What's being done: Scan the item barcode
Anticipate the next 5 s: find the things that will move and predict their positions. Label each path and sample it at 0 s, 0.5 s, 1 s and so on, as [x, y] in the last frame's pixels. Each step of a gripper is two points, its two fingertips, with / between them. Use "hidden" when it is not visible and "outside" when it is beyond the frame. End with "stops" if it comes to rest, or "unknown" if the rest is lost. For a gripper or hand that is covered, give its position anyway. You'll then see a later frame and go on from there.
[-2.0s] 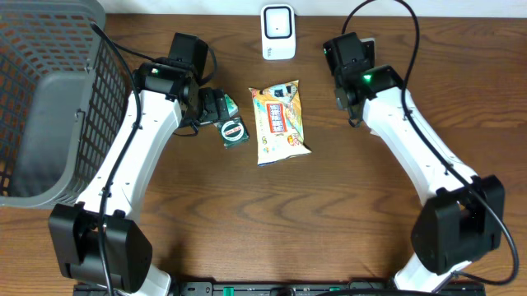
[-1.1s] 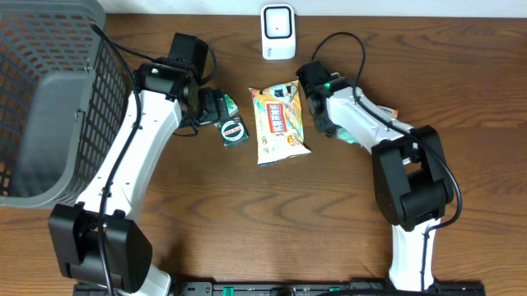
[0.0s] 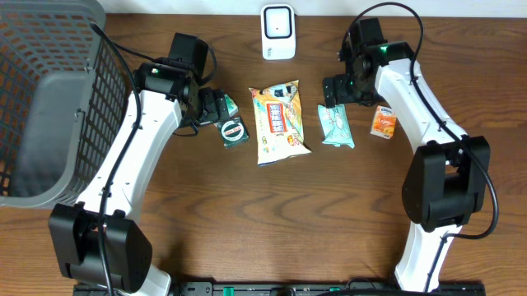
teal wipes packet: [336, 126] [336, 126] [336, 126] [333, 124] [312, 62] [294, 17] [276, 6] [271, 4] [273, 3] hidden [486, 107]
robot's right gripper: [327, 100]/[364, 96] [327, 108]/[363, 104] [331, 120]/[355, 119] [336, 123]/[336, 123] [314, 63]/[315, 63] outside [279, 9]/[280, 9] [280, 12]/[281, 12] [302, 20]/[303, 20] [414, 52]/[415, 52] [450, 79]/[486, 93]

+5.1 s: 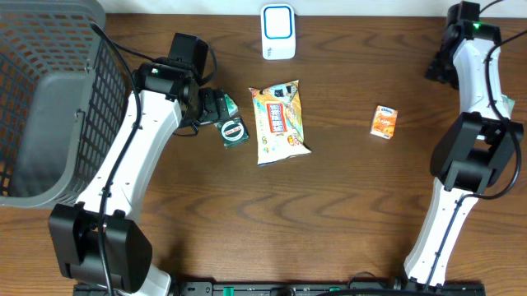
small orange tissue pack: [384, 122] [384, 122] [384, 122] [384, 122] [372, 120] [350, 117] [331, 114] [331, 115] [336, 118] [342, 121] [347, 122]
robot's right gripper: [443, 78]/[479, 93] [361, 78]/[394, 88] [330, 95]/[365, 98] [371, 100]/[399, 103] [372, 119]/[393, 125] [326, 122]/[345, 127] [345, 112]/[359, 115] [331, 115]/[331, 115] [330, 122]/[330, 122] [356, 110]/[357, 110] [332, 112]/[351, 111]

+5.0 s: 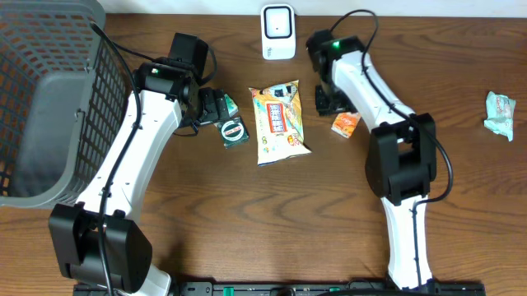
small orange tissue pack: [347, 122] [342, 122] [330, 120] [330, 125] [330, 127] [330, 127] [331, 130] [315, 116] [306, 104] [297, 103] [296, 103]
robot's right gripper: [332, 113]/[351, 112] [348, 122]/[348, 122] [317, 103]/[317, 103] [321, 122]/[327, 124] [339, 121]/[353, 125] [328, 122]/[342, 125] [334, 130]/[334, 130] [314, 116]/[314, 116] [310, 103]/[310, 103] [298, 103]/[298, 103] [297, 103]/[297, 103]

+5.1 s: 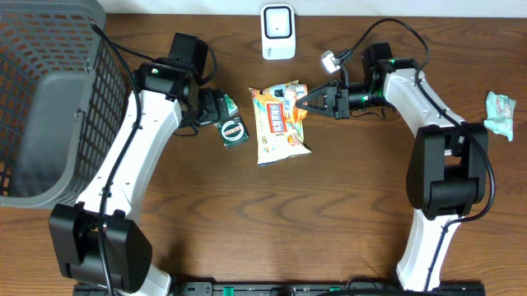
small orange tissue pack: [296, 103] [293, 104] [290, 103] [295, 60] [282, 12] hidden hidden hidden hidden [458, 83] [475, 107]
robot's right gripper: [297, 103]/[297, 103] [295, 106]/[295, 106] [298, 118]/[298, 118] [304, 53]/[304, 53] [291, 14]/[291, 14] [289, 11]/[289, 11] [287, 17]/[287, 17] [287, 20]/[287, 20] [383, 17]/[383, 17] [467, 77]/[483, 79] [432, 80]/[456, 86]

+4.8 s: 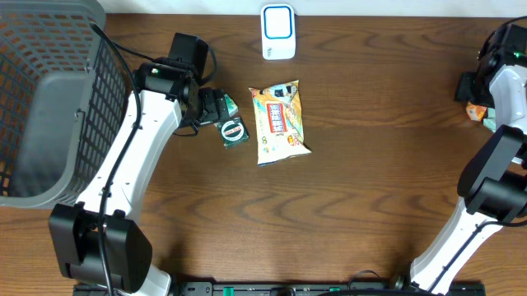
small orange tissue pack: [477, 109] [471, 104] [466, 103] stops
yellow snack bag: [279, 123] [279, 123] [279, 123] [272, 126] [277, 123] [296, 116] [301, 118] stops
robot's right gripper: [463, 94]/[490, 99] [368, 72]/[390, 82] [290, 108]/[315, 108] [269, 119]/[291, 118] [282, 117]/[282, 117] [311, 94]/[320, 95] [307, 122]/[339, 128] [292, 138]/[323, 145] [300, 141]/[330, 153] [329, 152]/[329, 152] [291, 149]/[291, 149]

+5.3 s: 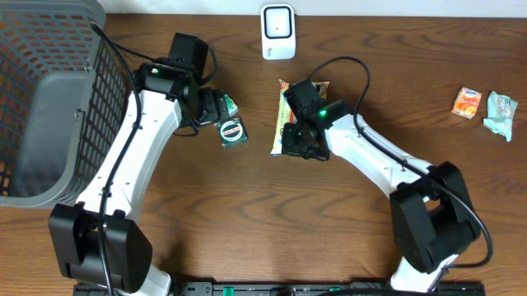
yellow snack bag: [301, 118] [300, 117] [300, 117] [300, 117] [299, 116] [295, 110] [294, 109] [294, 109] [298, 115] [302, 123] [306, 130]
robot's right gripper: [293, 149]/[293, 149] [306, 152]/[306, 152] [339, 127]/[339, 127] [266, 131]/[267, 131] [279, 148]/[279, 148] [331, 112]/[334, 112] [279, 116]/[289, 118] [276, 112]/[278, 113] [275, 96]/[275, 97] [296, 130]/[296, 130] [315, 111]/[315, 111]

